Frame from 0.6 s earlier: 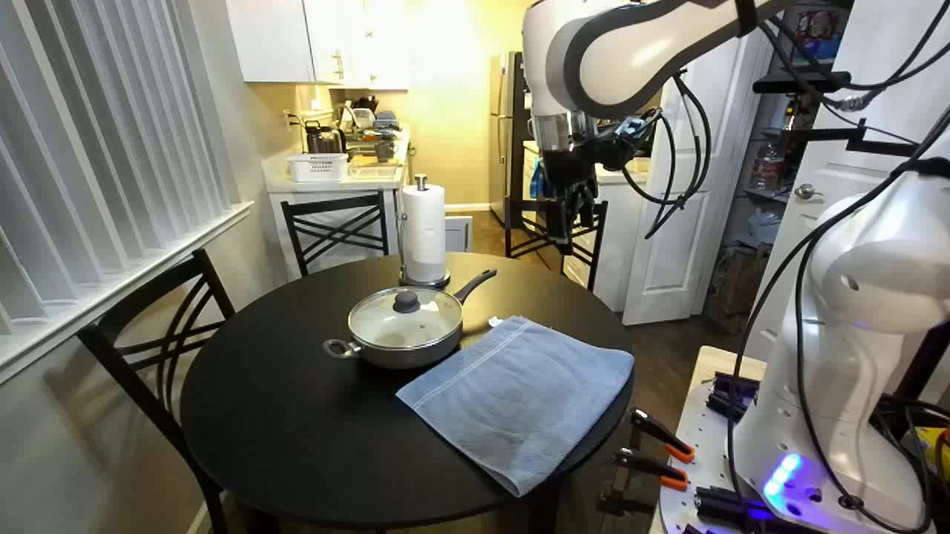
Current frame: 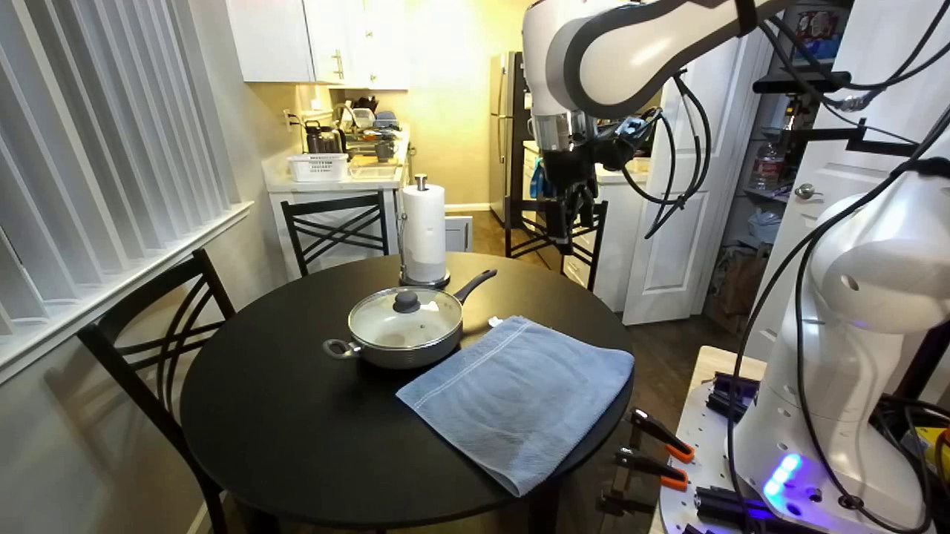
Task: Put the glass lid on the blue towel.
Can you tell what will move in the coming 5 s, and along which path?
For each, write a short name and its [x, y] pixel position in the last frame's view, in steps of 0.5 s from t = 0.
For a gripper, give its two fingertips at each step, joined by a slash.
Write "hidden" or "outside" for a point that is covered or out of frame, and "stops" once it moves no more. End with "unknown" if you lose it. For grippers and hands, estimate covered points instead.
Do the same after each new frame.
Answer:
gripper: [587, 227]/[568, 252] [529, 228]/[507, 252] [472, 245]/[446, 266] [436, 257]/[407, 273] [430, 277]/[400, 291] [438, 287]/[406, 300] [434, 297]/[401, 308] [426, 294]/[392, 304] [424, 297]/[390, 307] stops

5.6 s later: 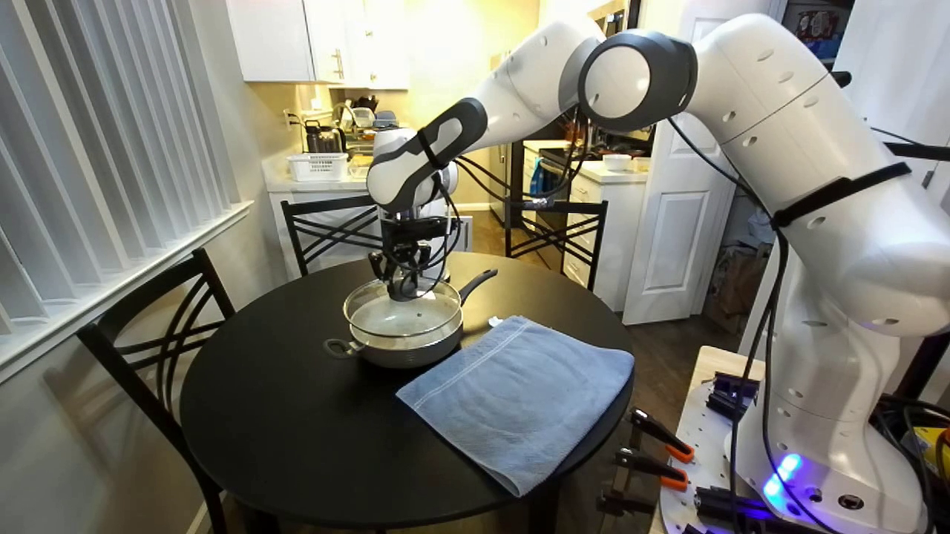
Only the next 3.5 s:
glass lid: [402, 307] [421, 296] [461, 312] [495, 331] [522, 347] [521, 358] [515, 378] [515, 378]
gripper: [413, 287]/[392, 292] [430, 274]/[409, 281] [466, 285]/[446, 295] [514, 312]/[499, 322] [527, 321]/[513, 333] [524, 332]/[511, 345] [519, 330]/[502, 347] [514, 317]/[491, 337]

